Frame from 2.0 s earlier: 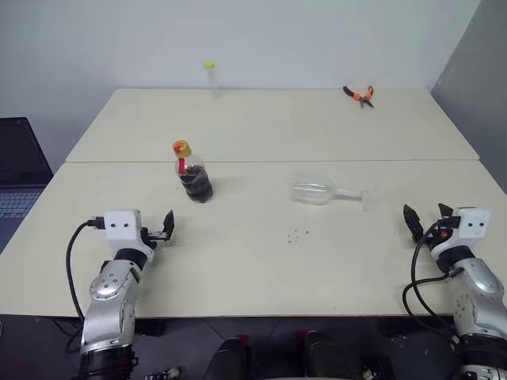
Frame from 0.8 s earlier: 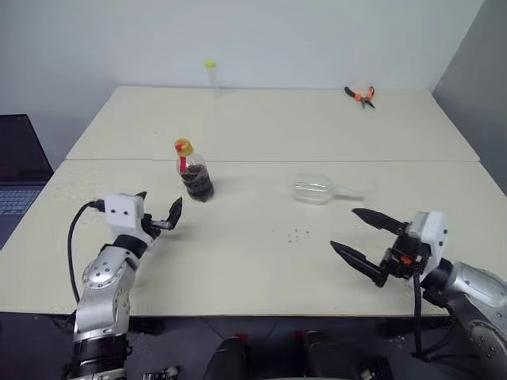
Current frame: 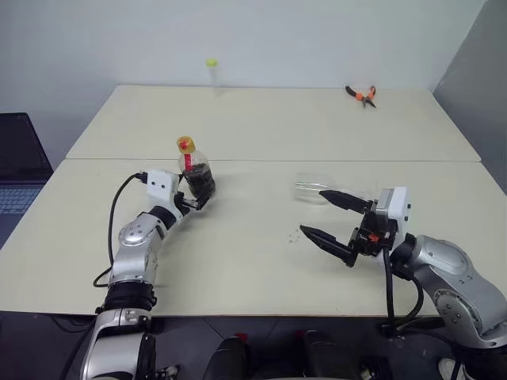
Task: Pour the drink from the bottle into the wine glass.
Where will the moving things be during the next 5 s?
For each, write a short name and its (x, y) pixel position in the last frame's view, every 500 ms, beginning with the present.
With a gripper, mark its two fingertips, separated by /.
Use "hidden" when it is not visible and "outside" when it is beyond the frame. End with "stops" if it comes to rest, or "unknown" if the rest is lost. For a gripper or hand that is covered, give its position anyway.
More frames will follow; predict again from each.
plastic bottle of dark drink: (197, 170) (200, 172) (238, 195) (274, 217) (280, 221) (281, 222) (285, 228) (292, 239) (298, 235) stops
yellow bottle cap: (186, 145) (189, 146) (235, 171) (279, 194) (288, 197) (291, 198) (295, 204) (307, 215) (312, 210) (311, 207) (309, 207)
left gripper: (184, 173)/(213, 190) (195, 166)/(223, 177) (236, 187)/(257, 202) (274, 206)/(289, 226) (281, 211)/(295, 230) (283, 212)/(296, 230) (288, 218)/(300, 237) (297, 229)/(307, 249) (304, 227)/(314, 247) (303, 223)/(312, 243) (301, 222)/(310, 242)
right gripper: (299, 226)/(318, 192) (295, 223)/(313, 188) (293, 219)/(314, 184) (291, 215)/(314, 180) (280, 205)/(303, 176) (281, 202)/(291, 187) (287, 209)/(292, 193) (302, 225)/(301, 202) (297, 223)/(309, 192) (291, 213)/(313, 188) (294, 212)/(315, 190)

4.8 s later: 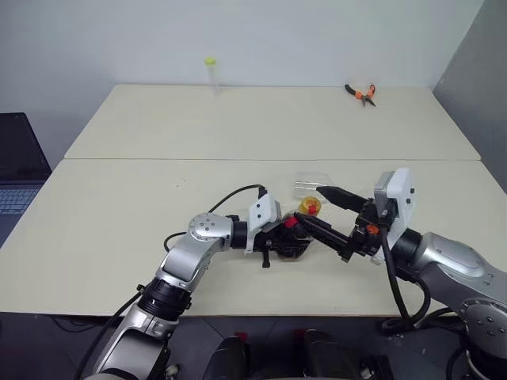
right gripper: (294, 213)/(316, 188) (295, 212)/(313, 192) (301, 214)/(310, 197) (307, 221)/(306, 203) (316, 222)/(314, 192) (307, 205)/(316, 182) (311, 204)/(326, 185) (306, 206)/(321, 185) (320, 209)/(335, 191) (319, 205)/(334, 190) (304, 204)/(319, 189)

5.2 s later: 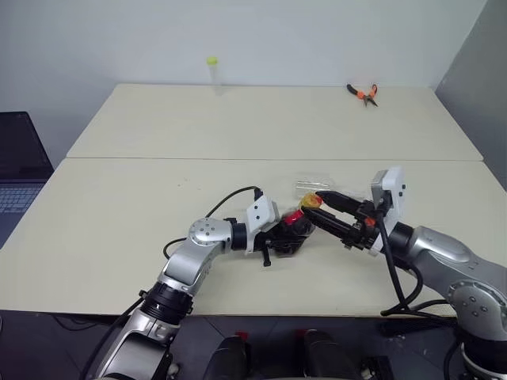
plastic bottle of dark drink: (295, 226) (295, 226) (295, 225) (297, 222) (294, 217) (261, 198) (193, 168) (166, 169) stops
yellow bottle cap: (311, 203) (329, 202) (346, 201) (383, 231) (391, 231) (390, 230) hidden hidden hidden hidden hidden
left gripper: (296, 218)/(307, 237) (296, 217)/(308, 235) (296, 215)/(308, 233) (297, 212)/(311, 230) (293, 208)/(308, 225) (257, 191)/(275, 204) (181, 166)/(203, 169) (149, 164)/(183, 165) (153, 190)/(189, 191) (219, 203)/(246, 222) (243, 197)/(258, 230)
right gripper: (301, 207)/(315, 192) (318, 204)/(331, 193) (335, 201)/(347, 194) (372, 227)/(384, 223) (378, 225)/(402, 220) (349, 222)/(380, 205) (271, 216)/(291, 183) (253, 222)/(268, 184) (259, 230)/(274, 191) (318, 206)/(342, 174) (330, 204)/(348, 173)

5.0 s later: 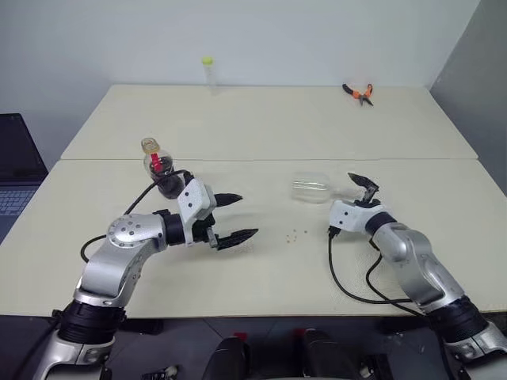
clear wine glass: (329, 191) (326, 182) (324, 172) (301, 160) (276, 166) (288, 170) (296, 171) stops
left gripper: (243, 197)/(258, 230) (232, 184)/(250, 215) (220, 171)/(242, 201) (211, 170)/(232, 198) (213, 177)/(232, 205) (215, 177)/(233, 206) (215, 177)/(233, 207) (215, 175)/(233, 206) (215, 170)/(234, 202) (212, 169)/(232, 199) (190, 171)/(220, 186)
right gripper: (330, 204)/(348, 173) (332, 192)/(344, 170) (334, 179)/(341, 167) (309, 174)/(315, 169) (273, 182)/(283, 180) (279, 195)/(292, 184) (284, 204)/(300, 188) (284, 209)/(299, 193) (284, 215)/(299, 198) (311, 222)/(327, 205) (299, 223)/(312, 196)

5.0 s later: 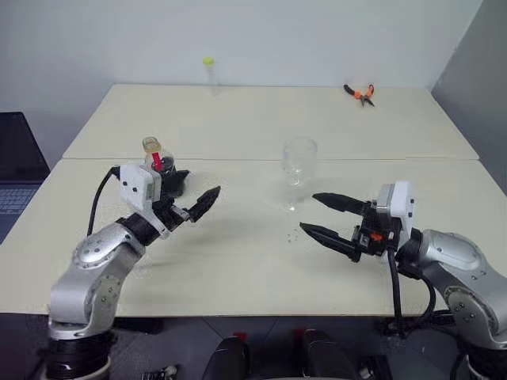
plastic bottle of dark drink: (166, 169) (166, 169) (166, 169) (166, 169) (170, 162) (236, 128) (263, 122) (266, 120) (267, 118) stops
left gripper: (190, 171)/(220, 186) (149, 175)/(187, 179) (144, 170)/(182, 172) (149, 166)/(184, 167) (158, 161)/(181, 164) (224, 128)/(243, 137) (252, 115)/(263, 133) (258, 108)/(261, 130) (265, 106)/(260, 127) (271, 104)/(260, 125) (274, 103)/(260, 124)
right gripper: (299, 223)/(312, 196) (294, 219)/(306, 191) (290, 219)/(301, 190) (288, 220)/(299, 190) (289, 215)/(300, 187) (307, 193)/(326, 174) (308, 190)/(329, 173) (307, 188)/(329, 173) (305, 186)/(327, 169) (302, 184)/(325, 166) (301, 185)/(324, 167)

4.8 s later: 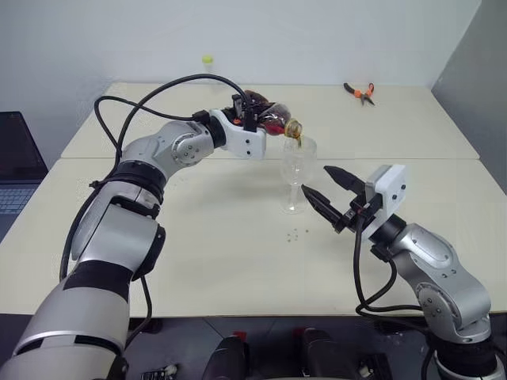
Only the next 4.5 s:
plastic bottle of dark drink: (269, 116) (270, 115) (271, 114) (273, 114) (271, 114) (272, 112) (271, 109) (240, 122) (189, 147) (170, 161)
left gripper: (274, 104)/(260, 124) (274, 103)/(261, 124) (275, 102)/(262, 123) (275, 101)/(262, 123) (274, 101)/(261, 122) (273, 98)/(261, 120) (268, 96)/(263, 119) (231, 116)/(244, 131) (177, 149)/(200, 151) (158, 161)/(181, 161)
right gripper: (301, 184)/(324, 166) (301, 186)/(323, 168) (301, 187)/(323, 169) (301, 188)/(322, 170) (300, 188)/(322, 170) (300, 188)/(322, 170) (298, 187)/(320, 169) (289, 196)/(310, 175) (271, 209)/(289, 184) (261, 210)/(277, 184)

